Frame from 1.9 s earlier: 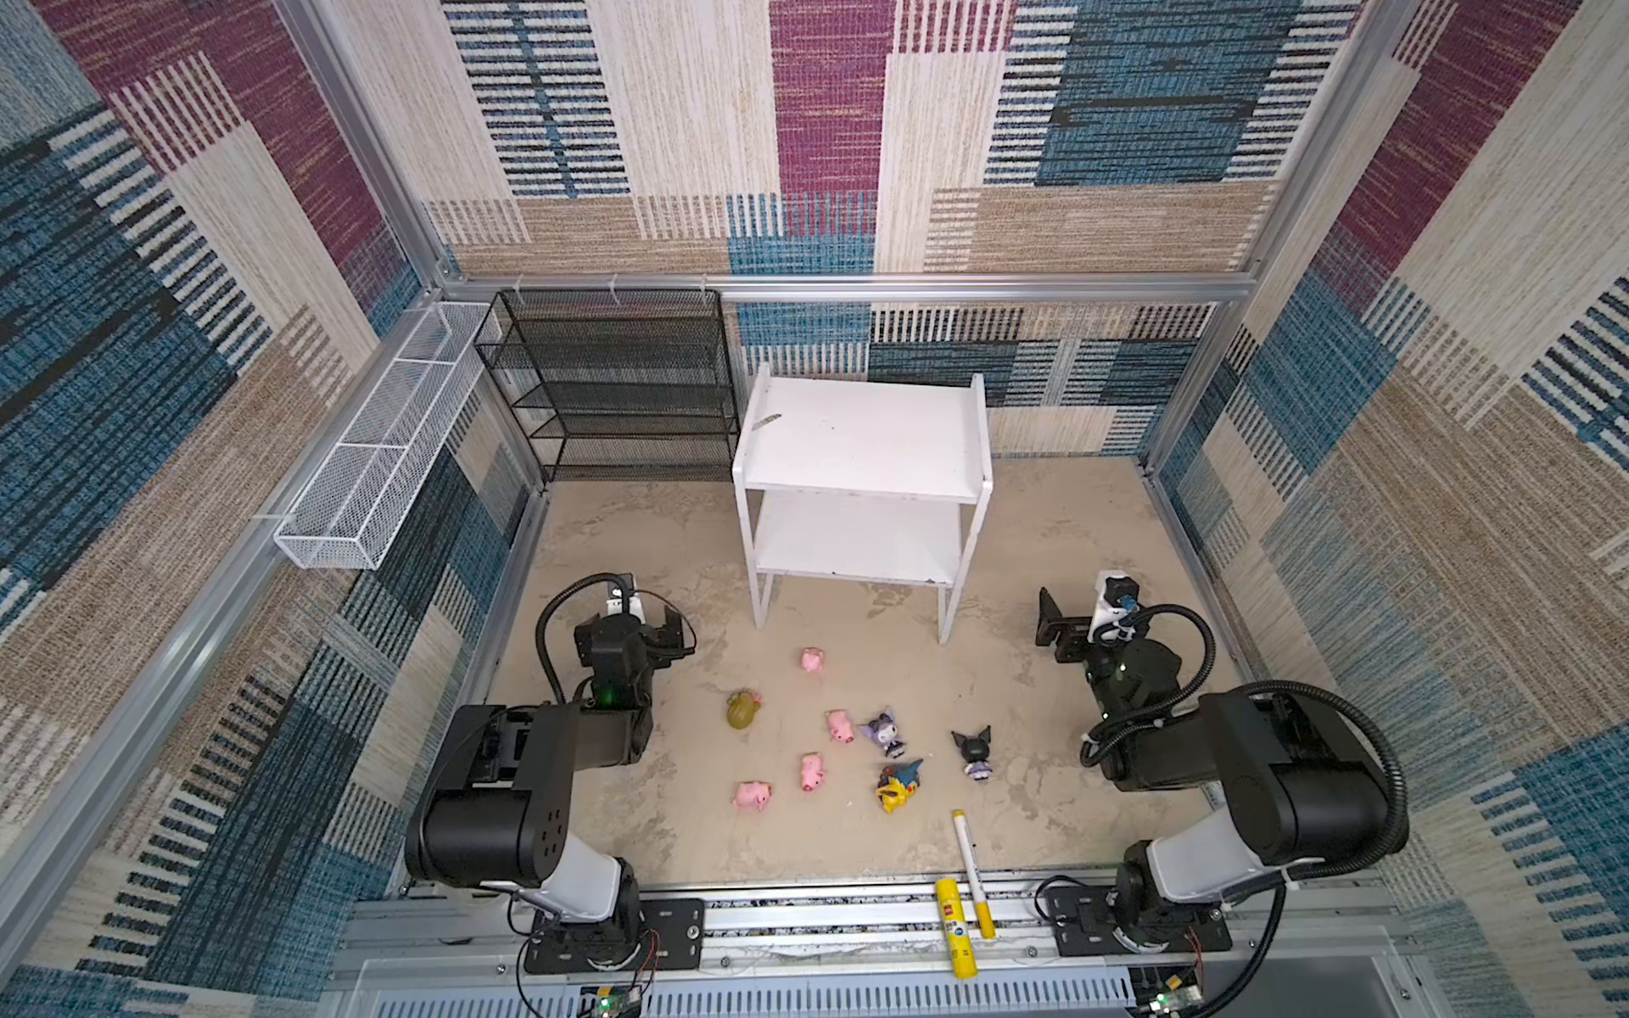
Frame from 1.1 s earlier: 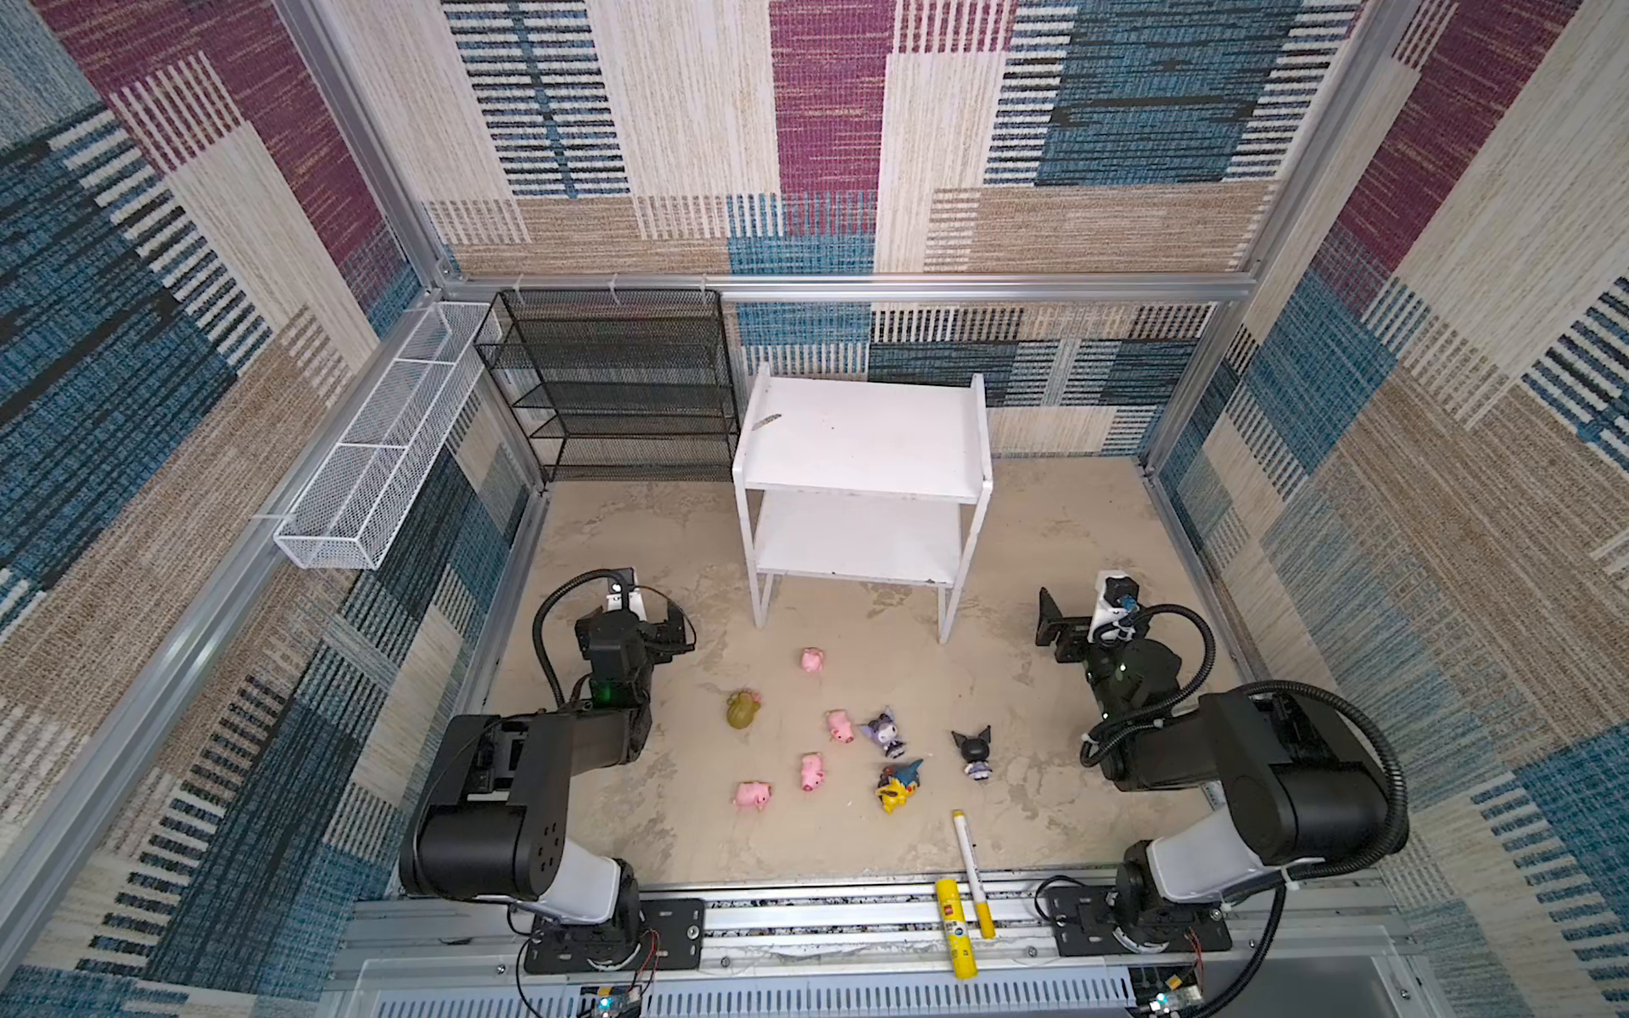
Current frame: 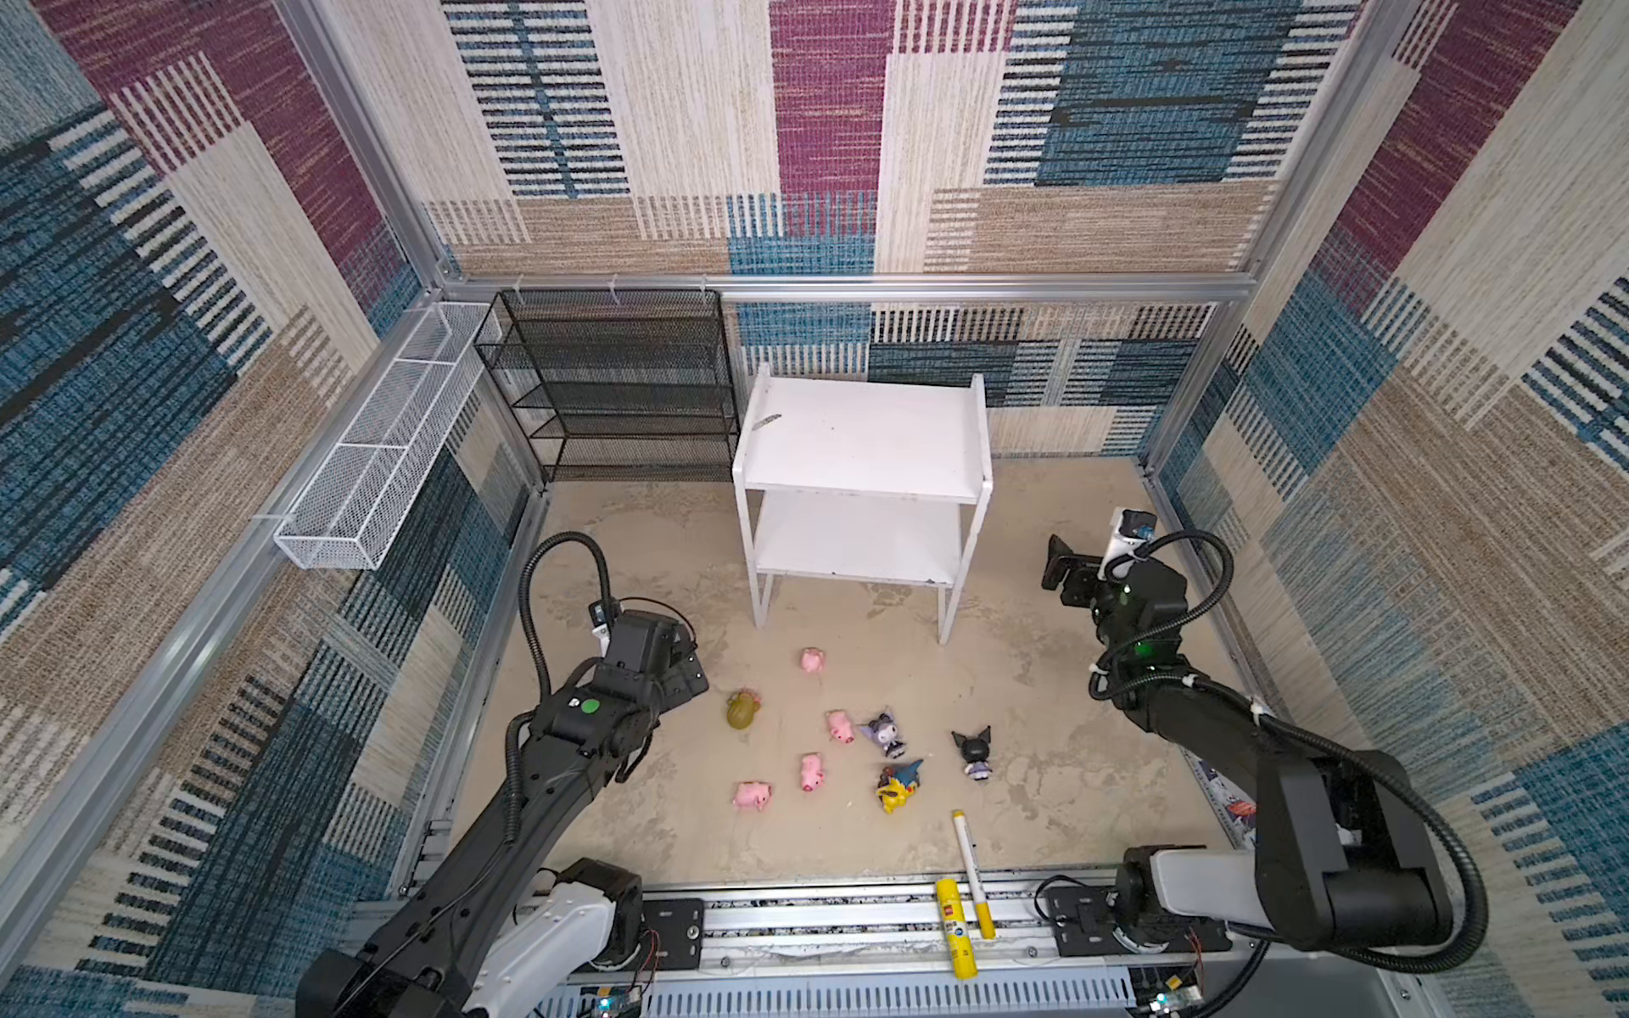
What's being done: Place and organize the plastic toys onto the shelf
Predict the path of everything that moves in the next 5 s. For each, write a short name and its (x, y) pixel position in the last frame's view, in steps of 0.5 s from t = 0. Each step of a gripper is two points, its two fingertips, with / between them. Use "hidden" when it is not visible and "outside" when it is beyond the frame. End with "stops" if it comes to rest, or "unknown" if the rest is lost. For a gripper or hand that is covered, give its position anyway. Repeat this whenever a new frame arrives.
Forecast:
purple plastic figurine: (886, 733) (886, 733) (886, 733) (886, 733) (887, 729) (896, 710) (909, 680) (915, 680) hidden hidden (860, 736)
robot's left gripper: (617, 690)/(683, 659) (641, 701)/(706, 674) (656, 678)/(722, 657) (663, 670)/(728, 652) (673, 674)/(736, 657) (729, 677)/(788, 677) (838, 672)/(893, 694) (895, 670)/(931, 685) (907, 670)/(935, 682) (898, 683)/(918, 691) (857, 697)/(874, 713)
robot's right gripper: (1054, 538)/(1119, 545) (985, 639)/(1047, 650) (901, 754)/(944, 733) (887, 757)/(922, 734) (880, 758)/(904, 741) (893, 732)/(908, 723) (903, 704)/(917, 692) (901, 701)/(916, 687) (911, 693)/(926, 680) (902, 710)/(923, 691) (884, 795)/(907, 736)

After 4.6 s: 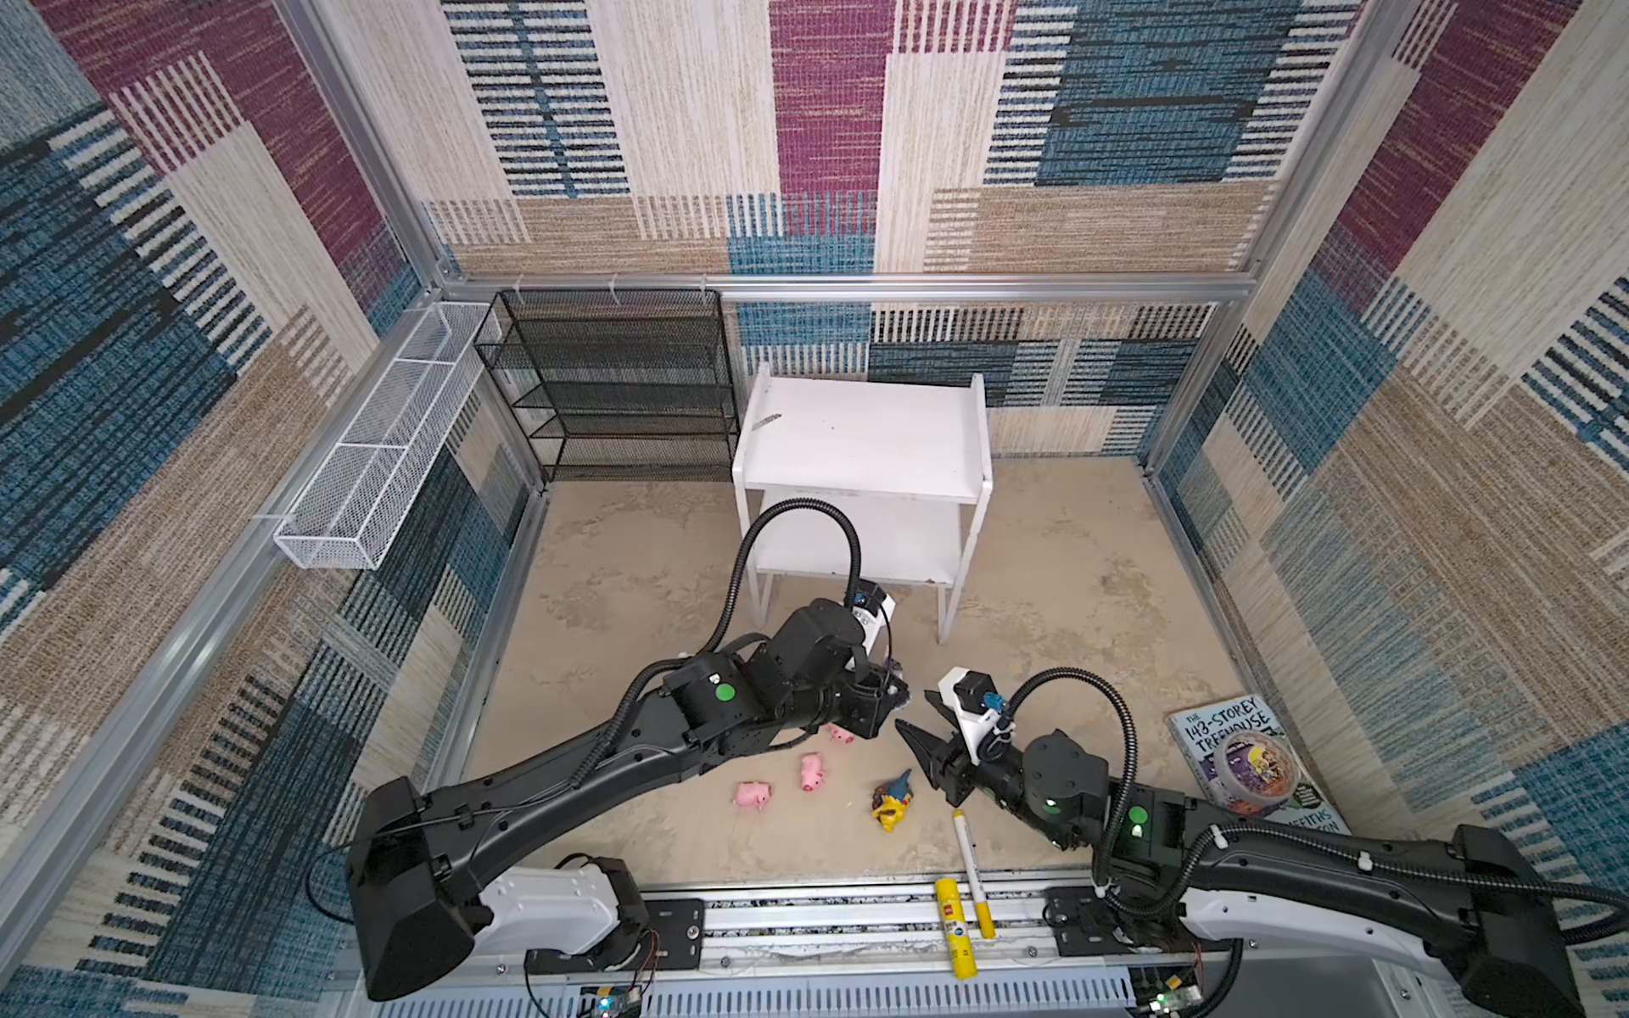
purple plastic figurine: hidden (860, 736) (865, 753) (867, 758) (865, 763) (881, 753) (881, 748) (884, 742) (884, 740) (894, 732) (900, 732)
robot's left gripper: (884, 681)/(905, 690) (859, 713)/(874, 733) (874, 752)/(881, 778) (872, 757)/(879, 783) (864, 732)/(881, 789) (891, 740)/(903, 784) (892, 734)/(901, 765) (894, 734)/(901, 759) (890, 713)/(900, 735) (909, 694)/(918, 713) (911, 708)/(918, 728)
robot's right gripper: (898, 721)/(925, 695) (887, 802)/(904, 740) (865, 816)/(867, 760) (853, 804)/(852, 785) (854, 805)/(853, 784) (860, 787)/(861, 767) (863, 778)/(864, 759) (864, 774)/(865, 757) (871, 777)/(885, 720) (885, 766)/(905, 718) (878, 764)/(890, 727)

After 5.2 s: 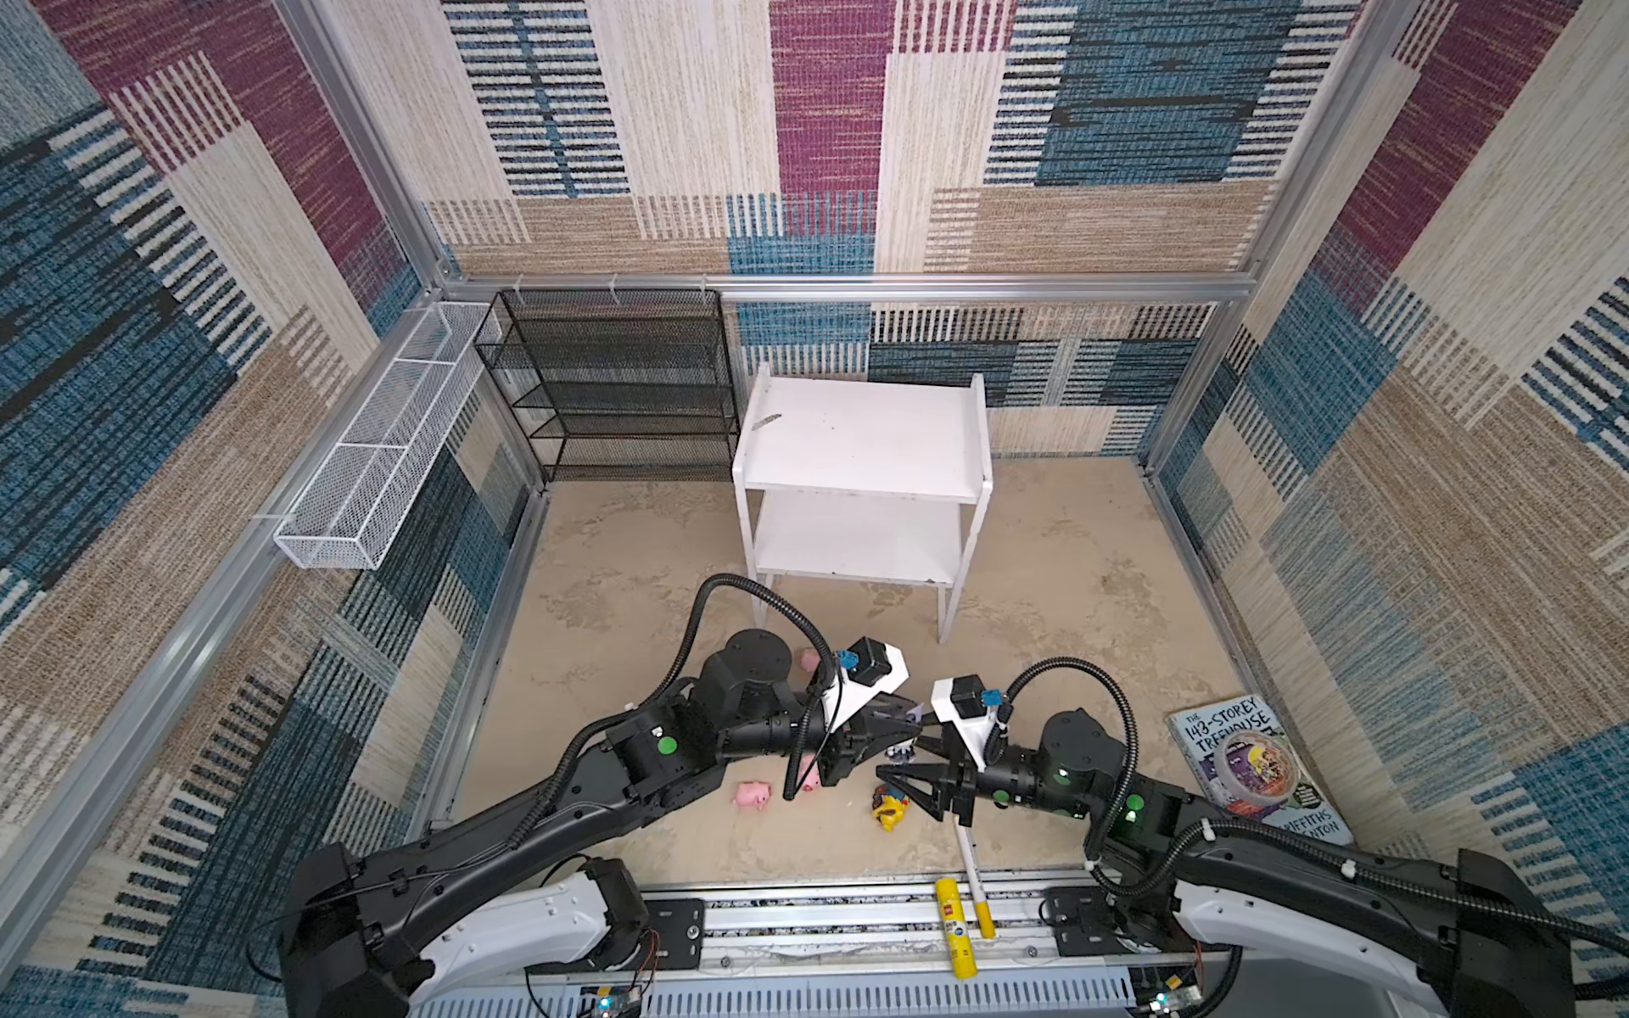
purple plastic figurine: (901, 736) (899, 731) (896, 729) (895, 722) (908, 675) (928, 584) (934, 565) (926, 552) stops
robot's left gripper: (913, 711)/(919, 731) (913, 717)/(918, 736) (895, 705)/(910, 756) (896, 717)/(904, 743) (912, 670)/(923, 692) (927, 570)/(943, 586) (928, 552)/(944, 566) (920, 542)/(934, 557) (930, 544)/(943, 564) (922, 540)/(942, 571) (914, 540)/(936, 571)
robot's right gripper: (878, 768)/(889, 728) (880, 758)/(885, 730) (883, 754)/(887, 732) (883, 757)/(887, 735) (910, 759)/(936, 700) (964, 724)/(1006, 698) stops

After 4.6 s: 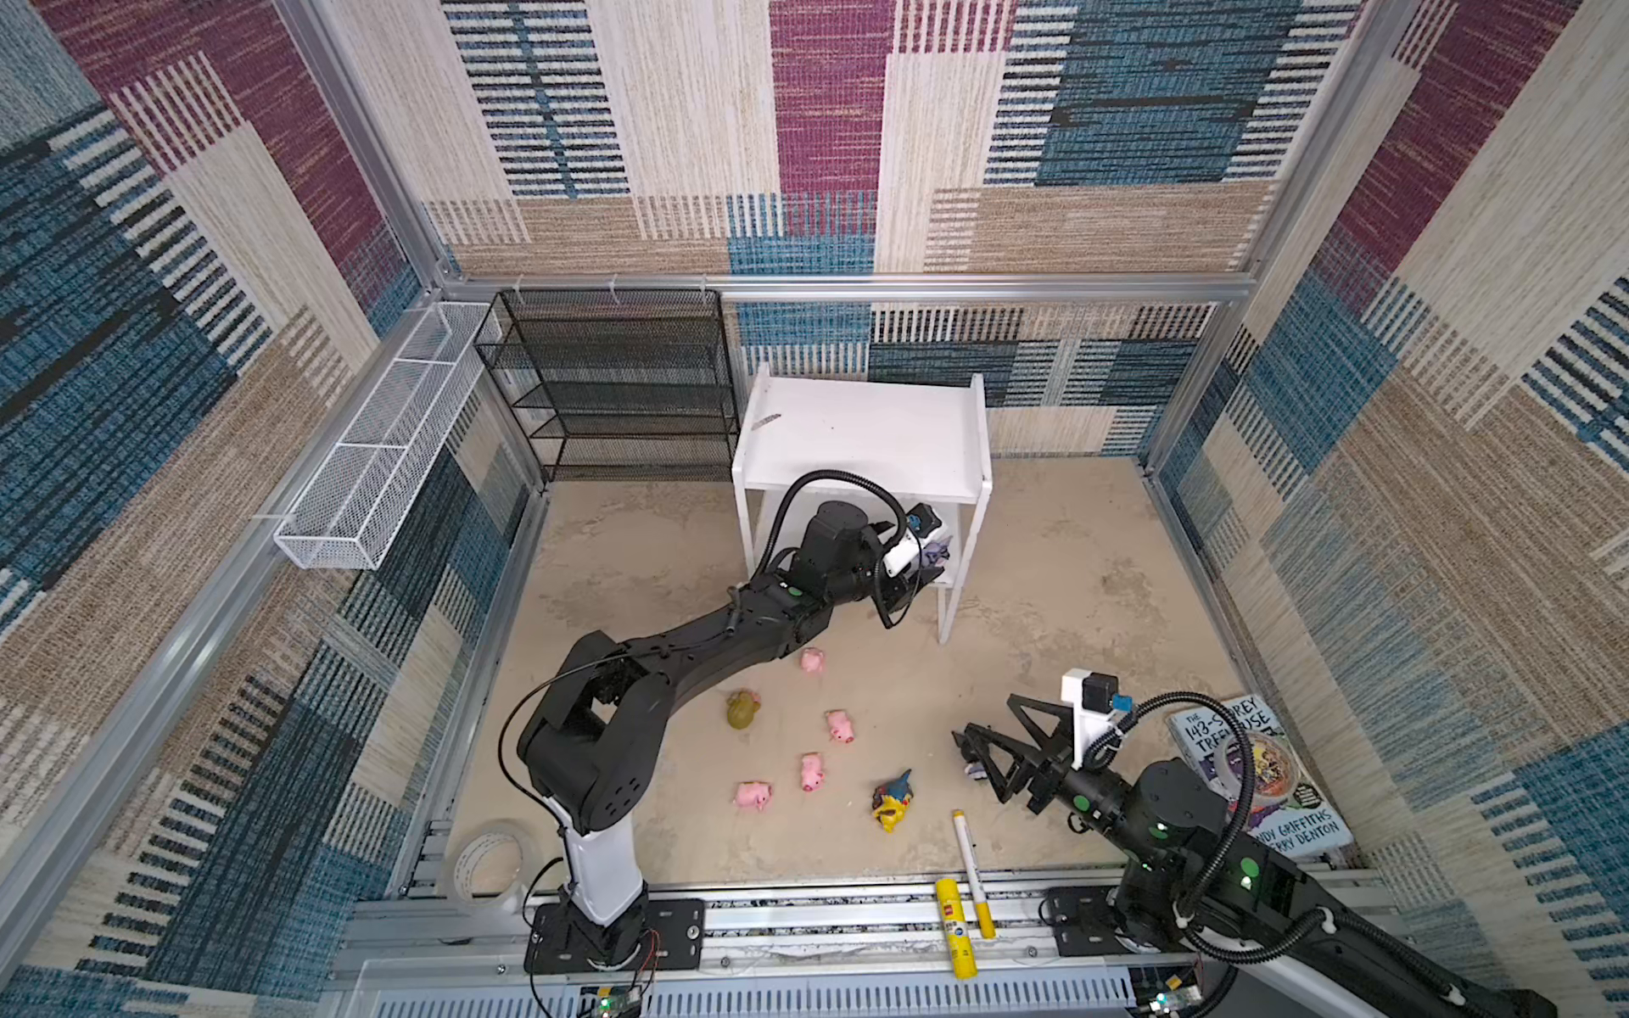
black pointy-eared figurine: (972, 751) (972, 751) (972, 751) (972, 751) (972, 751) (972, 751) hidden hidden hidden hidden (888, 720)
robot's left gripper: (920, 539)/(940, 570) (911, 539)/(933, 570) (909, 537)/(932, 567) (907, 533)/(930, 563) (903, 531)/(928, 564) (868, 548)/(903, 591) (800, 605)/(859, 653) (774, 620)/(836, 664) (776, 614)/(839, 658) (781, 620)/(838, 677) (784, 654)/(833, 717)
robot's right gripper: (967, 729)/(1008, 701) (967, 730)/(1007, 702) (967, 730)/(1007, 702) (966, 733)/(1005, 704) (966, 733)/(1005, 704) (960, 726)/(1004, 704) (951, 753)/(1006, 764) (964, 768)/(1010, 774) (967, 764)/(994, 765) (919, 737)/(935, 730) (894, 735)/(900, 734)

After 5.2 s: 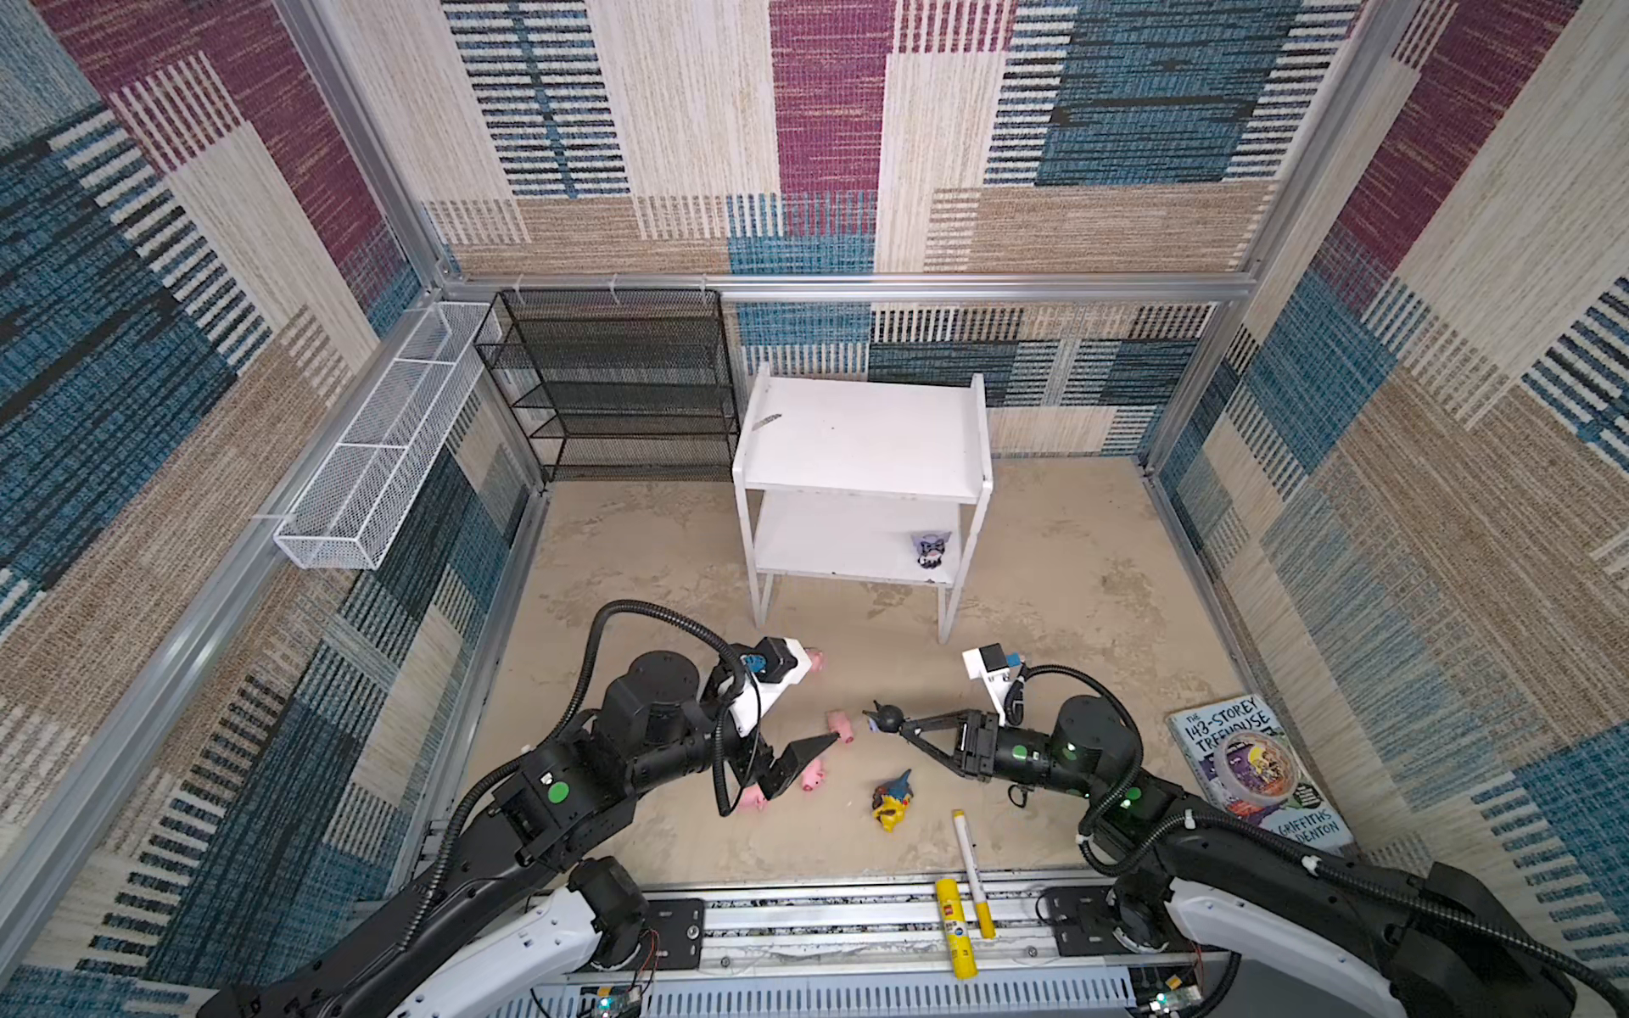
black pointy-eared figurine: (888, 720) (894, 736) (900, 746) (874, 752) (839, 758) (828, 769) (822, 771) (825, 766) (829, 762) stops
robot's left gripper: (792, 664)/(835, 734) (855, 711)/(874, 792) (901, 719)/(910, 761) (891, 736)/(896, 763) (833, 747)/(837, 774) (817, 761)/(821, 789) (813, 758)/(818, 785) (818, 752)/(822, 780) (823, 748)/(827, 777) (829, 750)/(832, 779) (828, 735)/(834, 785)
robot's right gripper: (903, 729)/(905, 733) (913, 744)/(909, 749) (920, 749)/(915, 753) (911, 725)/(908, 715) (893, 741)/(910, 693) (856, 794)/(871, 733) (852, 811)/(856, 745) (853, 811)/(853, 748) (845, 801)/(846, 743) (839, 785)/(842, 737) (840, 776)/(841, 752)

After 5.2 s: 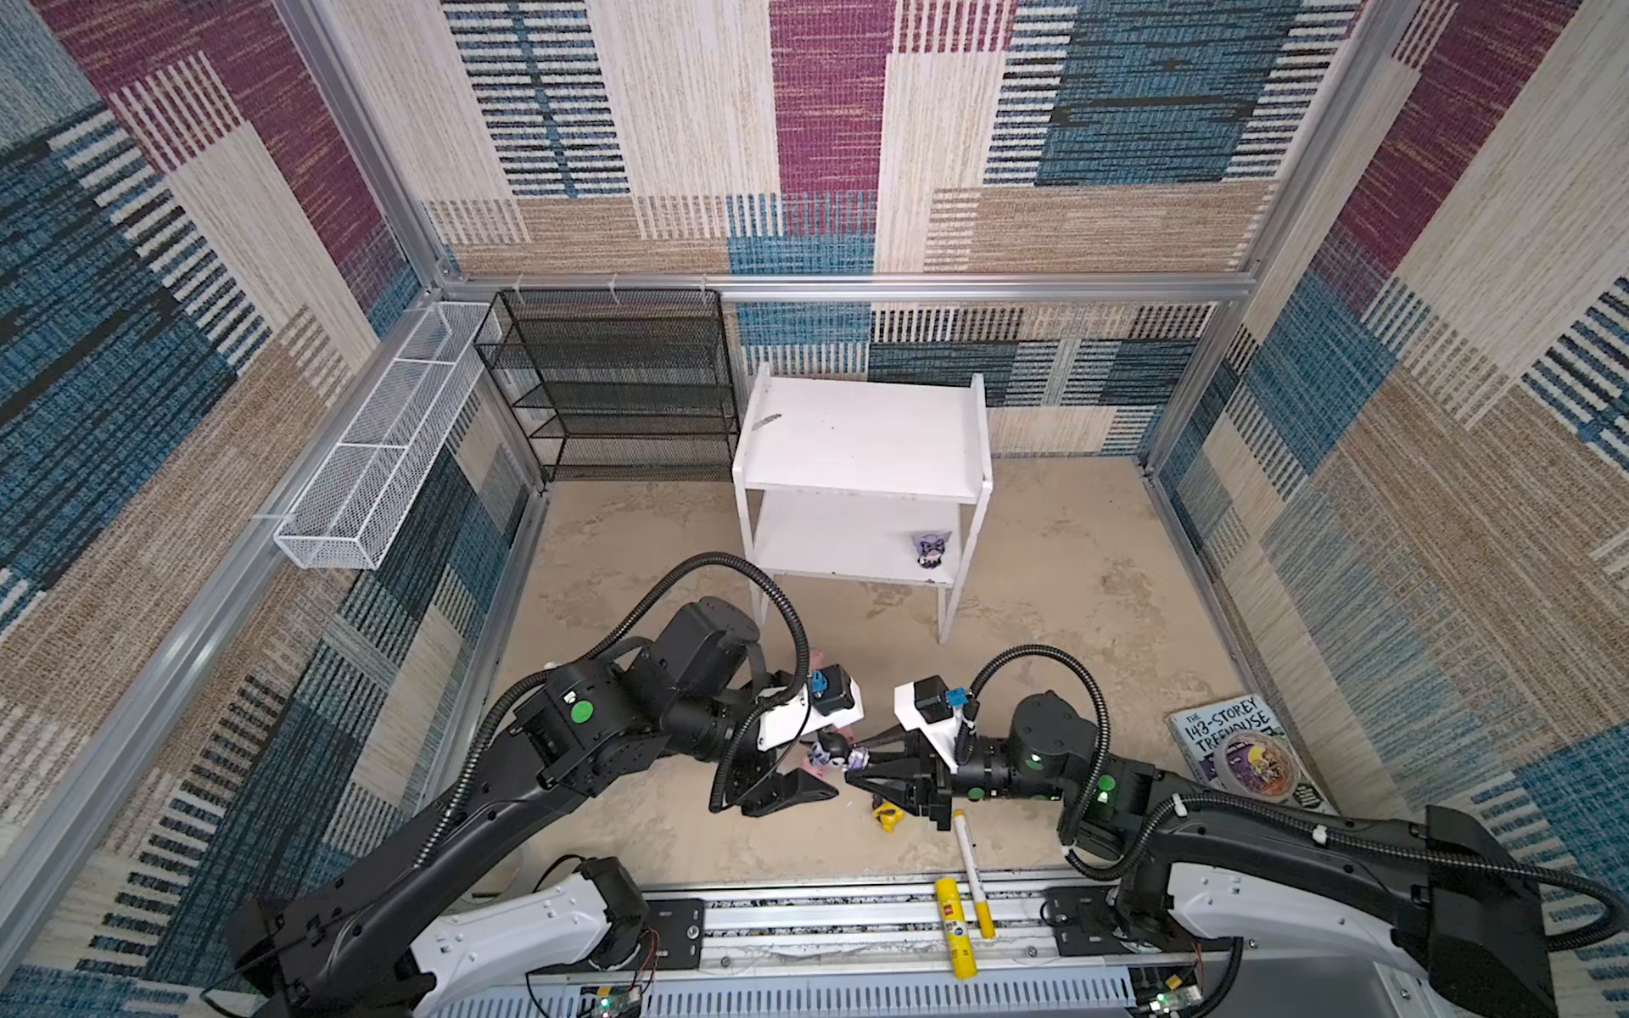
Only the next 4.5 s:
black pointy-eared figurine: (837, 753) (861, 746) (887, 739) (916, 730) (919, 722) (920, 710) (903, 725) (881, 750) (887, 747) (892, 744)
robot's left gripper: (826, 727)/(833, 793) (828, 706)/(845, 786) (882, 715)/(887, 753) (901, 710)/(903, 752) (919, 706)/(920, 735) (920, 702)/(923, 726) (892, 709)/(897, 735) (885, 737)/(887, 764) (889, 738)/(890, 764) (898, 733)/(900, 759)
robot's right gripper: (846, 777)/(848, 755) (871, 759)/(871, 740) (894, 766)/(891, 747) (922, 759)/(918, 739) (923, 750)/(919, 731) (919, 744)/(916, 721) (907, 763)/(913, 717) (881, 777)/(883, 743) stops

